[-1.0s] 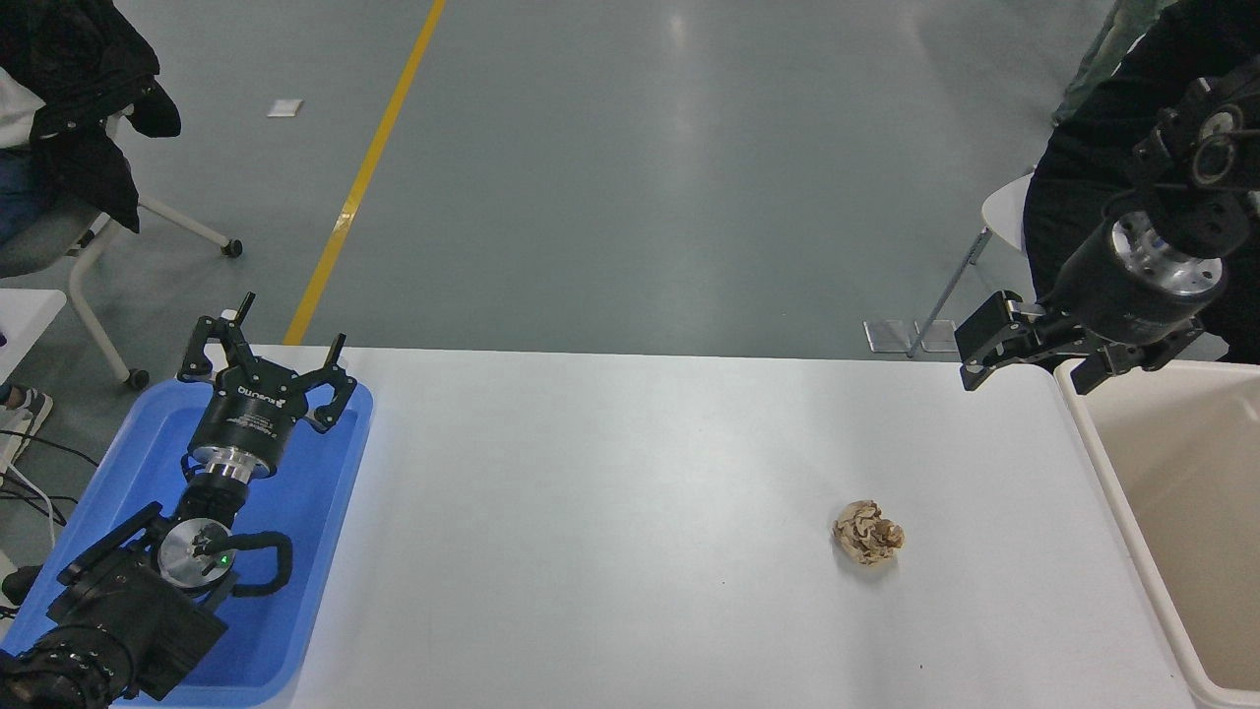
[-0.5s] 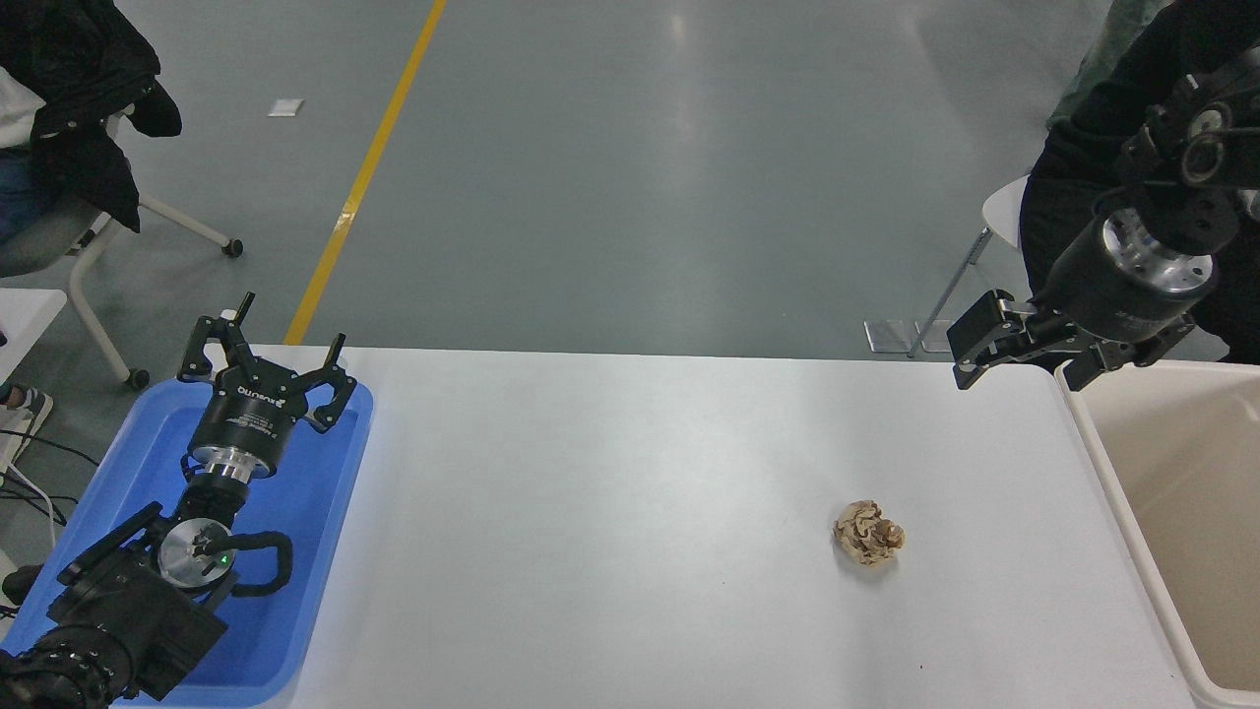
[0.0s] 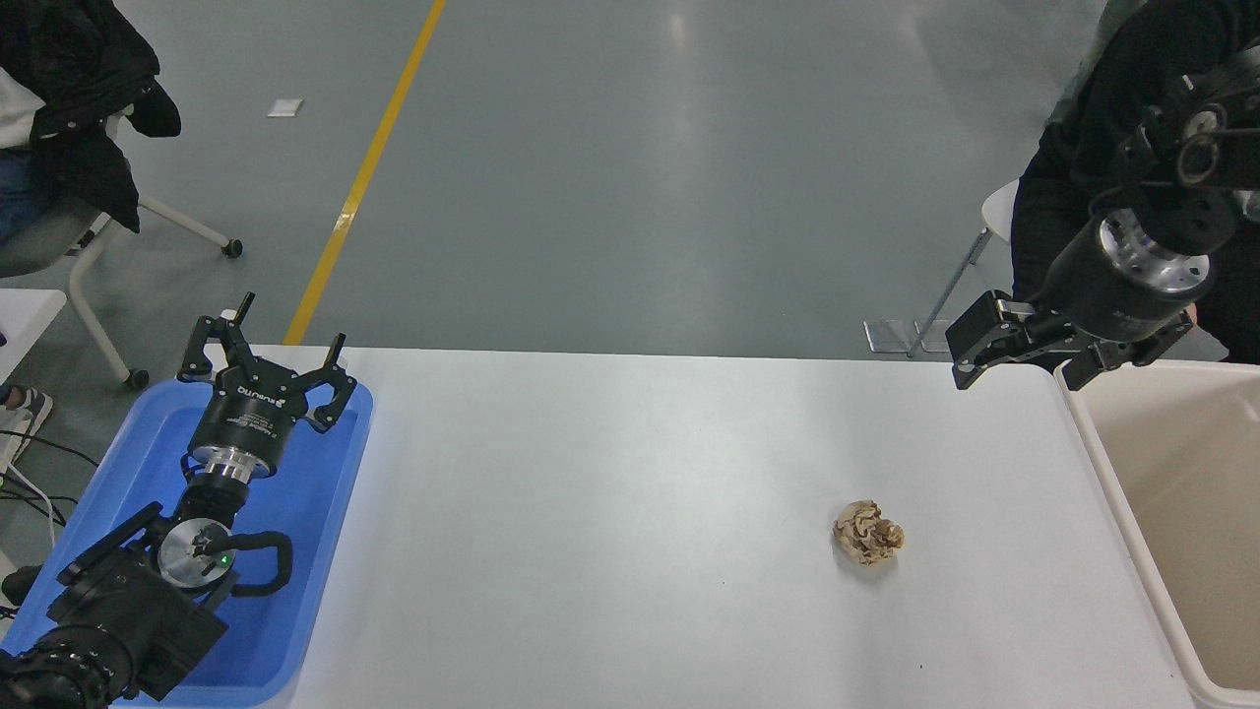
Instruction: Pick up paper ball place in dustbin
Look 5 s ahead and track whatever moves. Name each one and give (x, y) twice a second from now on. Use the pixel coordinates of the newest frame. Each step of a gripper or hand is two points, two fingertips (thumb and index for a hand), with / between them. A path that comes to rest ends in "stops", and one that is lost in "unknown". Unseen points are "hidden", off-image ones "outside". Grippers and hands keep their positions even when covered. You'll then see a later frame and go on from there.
crumpled brown paper ball: (868, 534) (868, 534) (868, 534) (868, 534) (868, 534) (868, 534) (868, 534) (868, 534) (868, 534) (873, 536) (896, 482)
left hand: outside (1201, 335)/(1193, 351) outside (1032, 333)/(1020, 347) outside outside (1092, 323)/(1085, 348) (1083, 311)/(1075, 337) stops
robot's right gripper: (965, 379)/(1067, 381) (937, 388)/(1037, 386) (934, 371)/(1033, 371) (924, 359)/(1023, 359) (913, 406)/(1003, 405) (866, 455)/(946, 457) (851, 493)/(927, 496) (847, 519)/(923, 525) (848, 525)/(912, 532) (863, 526)/(878, 527) (878, 498)/(878, 498)

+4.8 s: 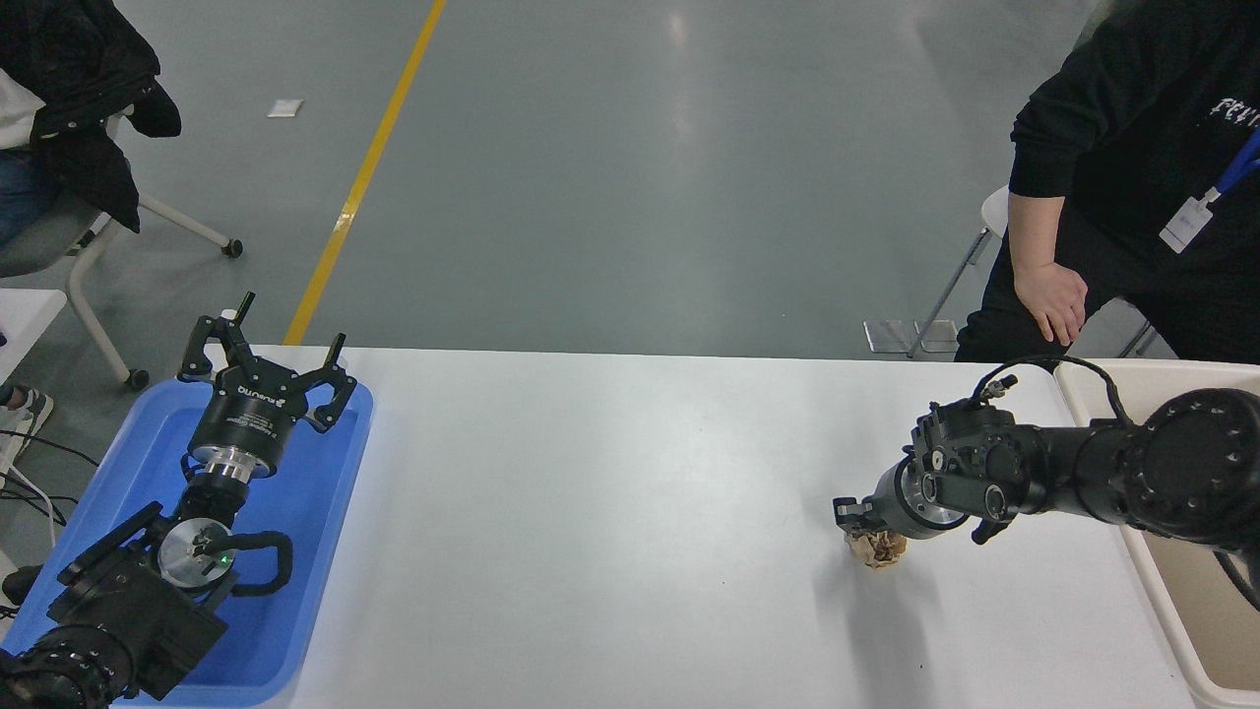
crumpled brown paper ball: (876, 538) (925, 405) (970, 328) (1007, 295) (1101, 280) hidden hidden hidden (1252, 526) hidden hidden
right hand: outside outside outside outside (1081, 323)/(1089, 337) (1079, 337)/(1092, 349) (1075, 349)/(1089, 362) (1072, 342)/(1075, 360) (1072, 341)/(1071, 360) (1080, 337)/(1078, 358) (1089, 327)/(1083, 353)
robot's right gripper: (871, 526)/(871, 526) (907, 419)/(907, 419) (965, 297)/(965, 297) (979, 281)/(979, 281) (1088, 260)/(1088, 260) (1247, 281)/(1247, 281) outside outside (1206, 507)/outside (1181, 402)/outside (1097, 194)/(1105, 270)

